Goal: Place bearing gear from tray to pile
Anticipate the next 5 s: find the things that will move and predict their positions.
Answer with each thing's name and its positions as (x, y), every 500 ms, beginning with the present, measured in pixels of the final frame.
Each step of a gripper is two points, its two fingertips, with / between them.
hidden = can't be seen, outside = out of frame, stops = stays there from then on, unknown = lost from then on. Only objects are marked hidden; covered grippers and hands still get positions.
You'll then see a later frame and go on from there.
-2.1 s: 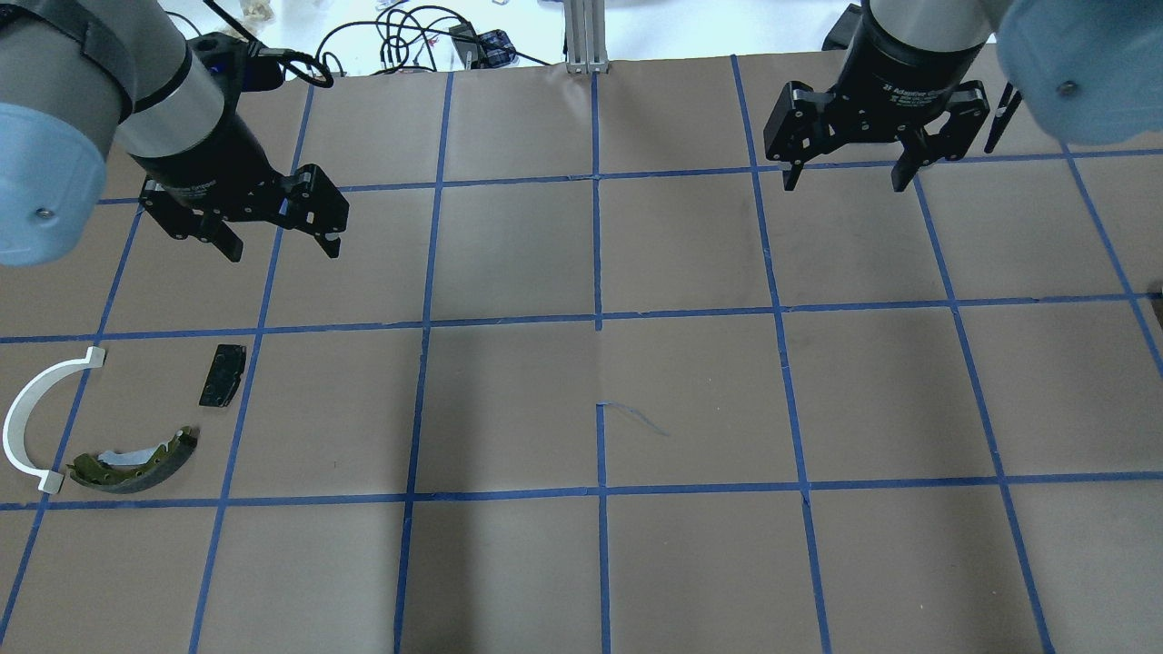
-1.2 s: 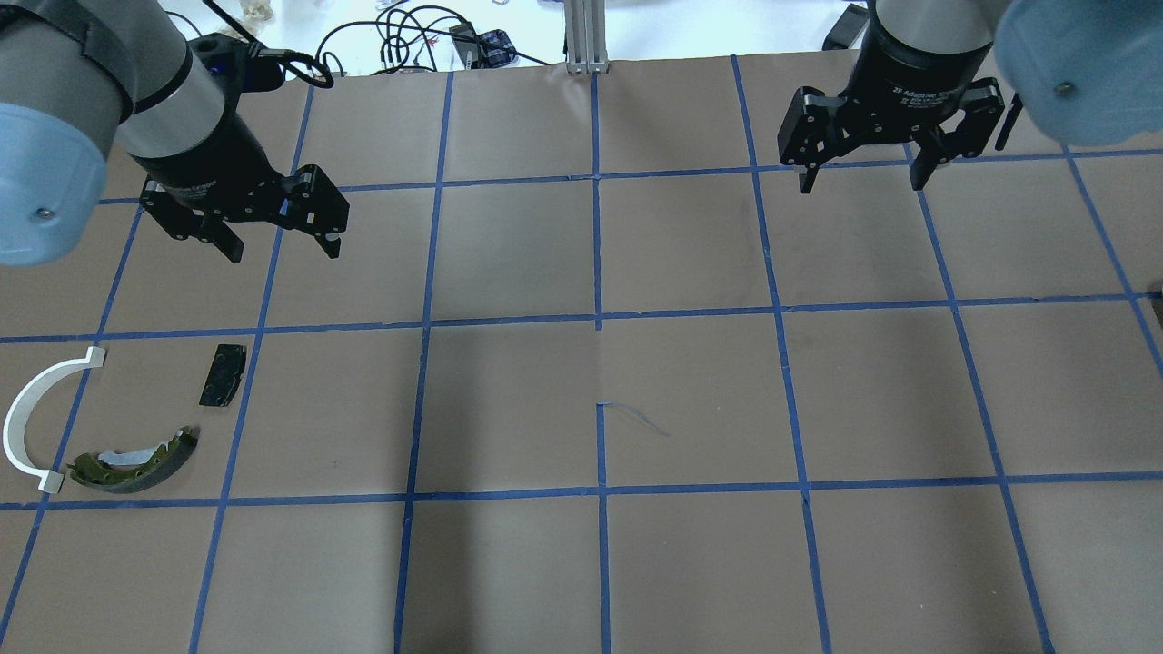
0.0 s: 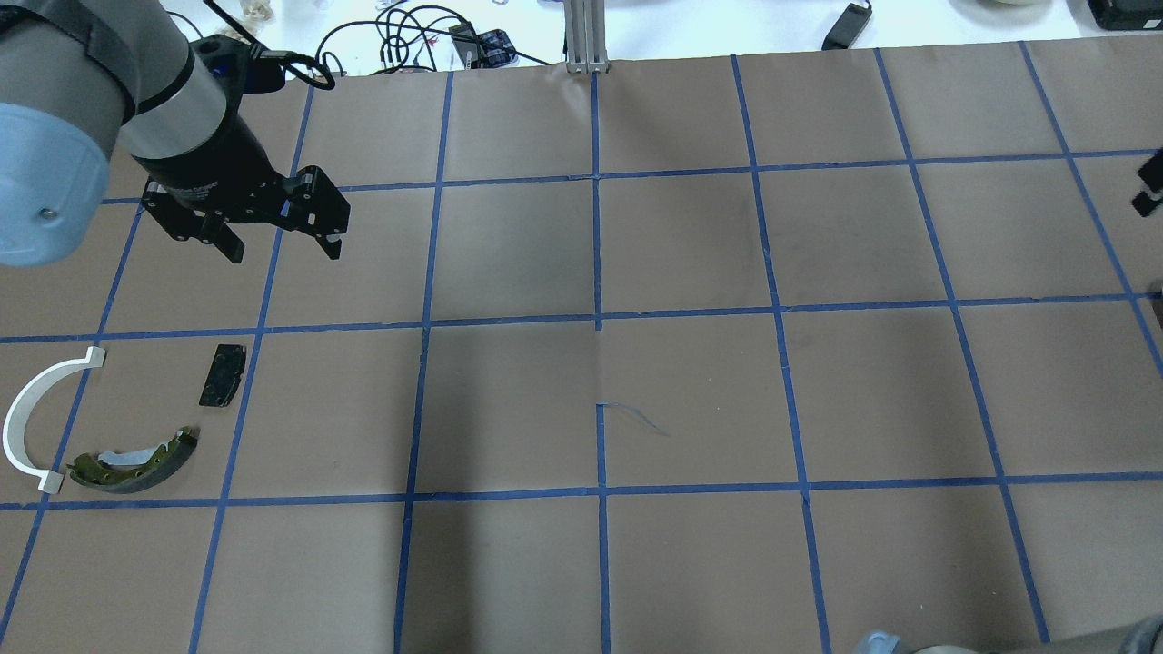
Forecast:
small black bearing gear: hidden hidden hidden hidden hidden hidden hidden hidden (878, 256) (652, 304) (584, 338)
robot's right gripper: (1152, 203)/outside outside outside outside outside outside outside (1160, 258)/outside (876, 256)/(895, 256) (647, 299)/(665, 302) (576, 341)/(593, 346)

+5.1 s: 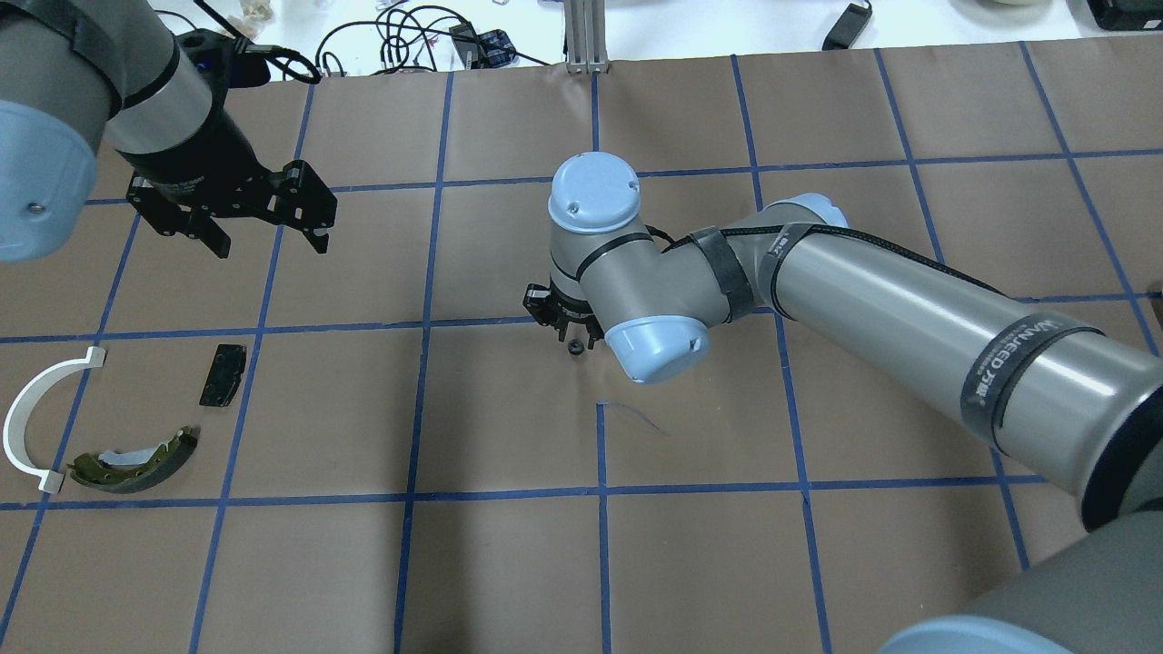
small black bearing gear: (574, 345) (569, 344) (569, 343) (569, 343) (569, 343) (569, 343) (569, 343) (569, 343) (569, 343) (552, 326) (513, 286)
robot's left gripper: (233, 243)/(323, 240) (227, 224)/(315, 218) (309, 223)/(387, 221) (441, 245)/(510, 251) (503, 282)/(567, 290) (535, 317)/(596, 327) (541, 338)/(598, 350) (554, 346)/(587, 353) (557, 348)/(583, 353) (562, 350)/(578, 353) (543, 312)/(559, 315)
robot's right gripper: (574, 340)/(596, 345) (634, 276)/(700, 281) (839, 233)/(909, 213) (1091, 263)/(1138, 220) outside outside outside outside outside outside outside

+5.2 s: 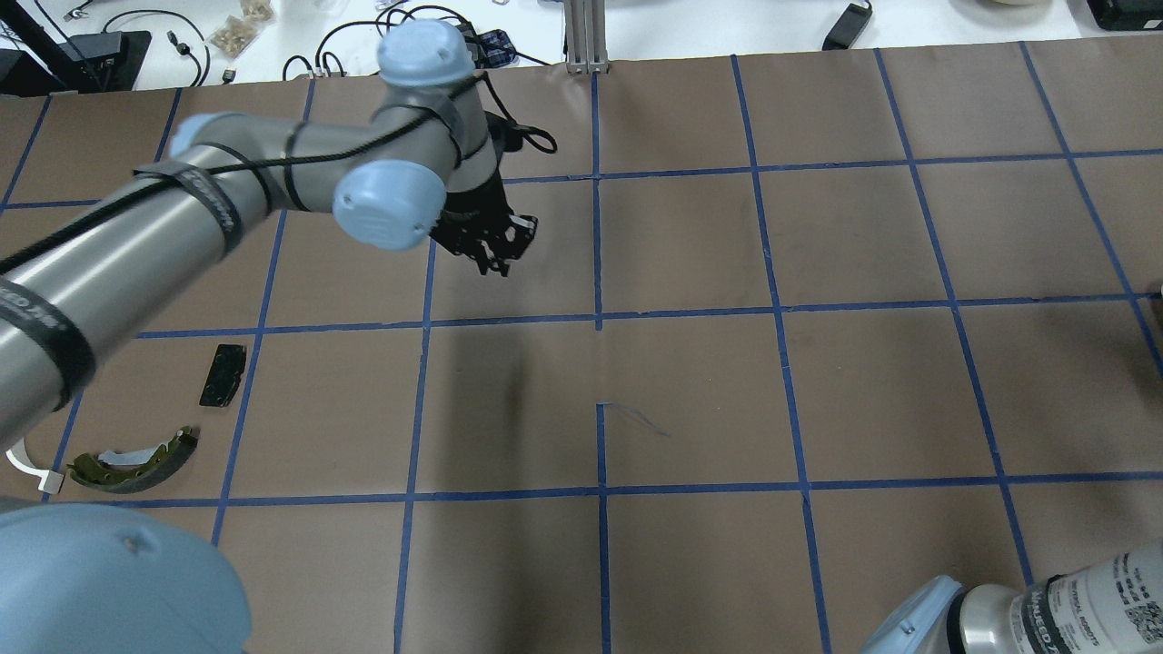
small black bearing gear: (494, 267) (317, 226) (203, 275) (170, 331) (179, 353) (183, 371) (172, 377) (178, 380) stops
small black bearing gear: hidden hidden (1130, 316) (889, 288) (681, 306) (574, 340) stops
robot's left gripper: (484, 268)/(500, 269) (310, 222)/(328, 221) (196, 278)/(213, 277) (165, 332)/(181, 331) (177, 355)/(193, 354) (182, 371)/(197, 370) (166, 378)/(182, 378) (165, 383)/(181, 382) (144, 378)/(192, 376) (117, 321)/(184, 320) (240, 253)/(307, 252)
robot's right gripper: outside outside (1161, 322)/outside (912, 296)/(916, 284) (681, 318)/(686, 306) (584, 346)/(590, 334) (578, 336)/(605, 292) (625, 258)/(674, 208) (738, 215)/(816, 177) (830, 201)/(933, 201) (829, 213)/(933, 221)

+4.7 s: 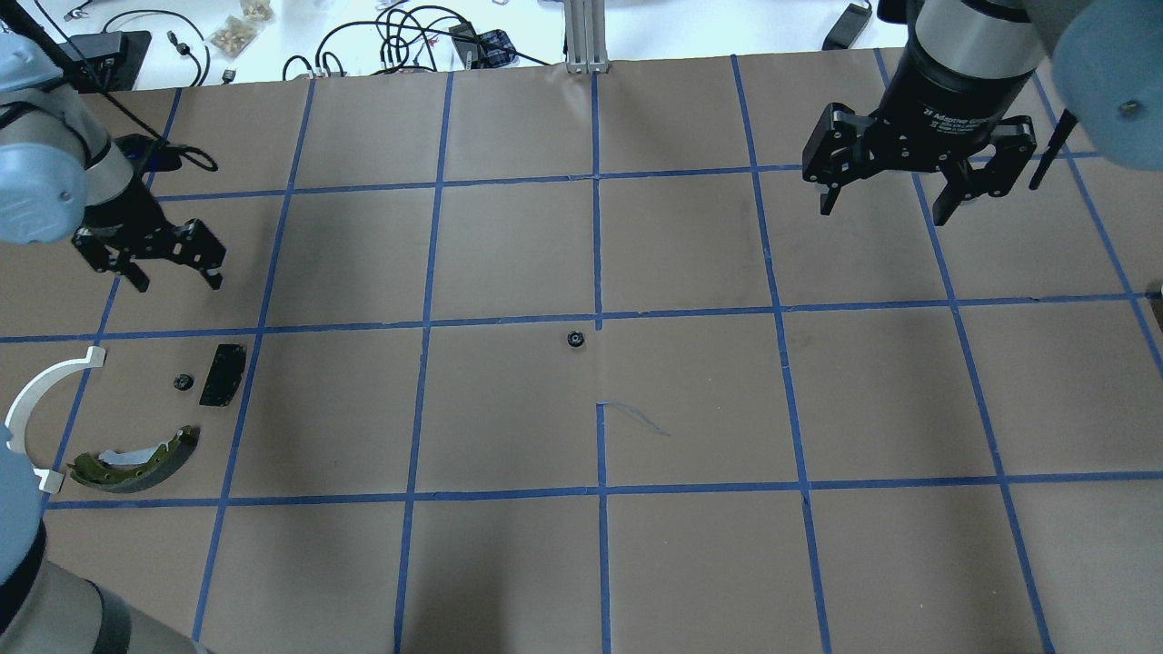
small black bearing gear: (576, 340) (576, 340) (576, 340) (576, 340) (576, 340) (576, 340) (576, 340) (568, 332) (546, 311) (424, 256) (244, 256)
robot's left gripper: (146, 287)/(213, 285) (303, 244)/(369, 245) (453, 254)/(515, 259) (517, 297)/(577, 304) (532, 315)/(592, 321) (549, 326)/(596, 331) (554, 330)/(598, 335) (568, 334)/(583, 336) (554, 312)/(568, 314) (419, 248)/(434, 249) (241, 248)/(256, 248)
robot's right gripper: (831, 208)/(935, 216) (828, 210)/(930, 217) (818, 168)/(916, 176) (803, 174)/(900, 180) (793, 182)/(889, 187) stops

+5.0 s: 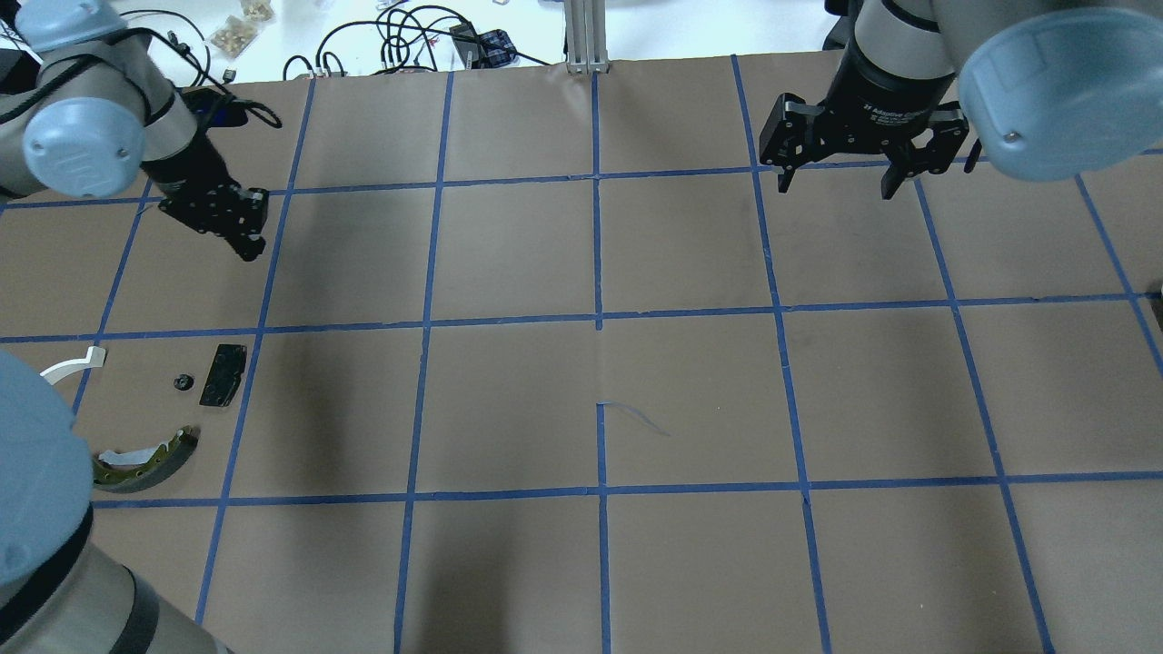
small black bearing gear: (251, 253) (168, 304) (146, 347) (151, 368) (155, 378) stops
robot's left gripper: (251, 245)/(266, 245) (162, 298)/(176, 297) (141, 341)/(155, 340) (146, 363)/(160, 362) (148, 372)/(162, 371) (151, 375)/(165, 374) (139, 369)/(167, 367) (111, 348)/(168, 345) (114, 271)/(179, 270) (191, 175)/(271, 175) (263, 185)/(351, 173)

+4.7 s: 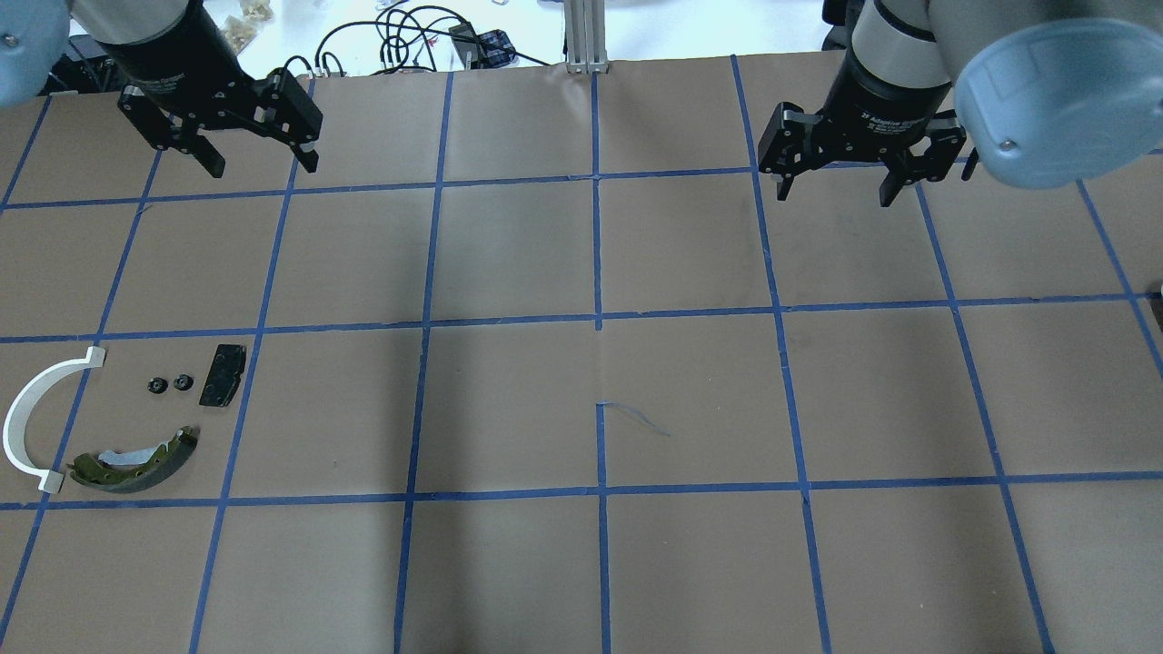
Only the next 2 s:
robot's left gripper: (226, 166)/(311, 162) (279, 208)/(367, 196) (278, 229)/(366, 225) (276, 244)/(363, 242) (275, 246)/(361, 244)

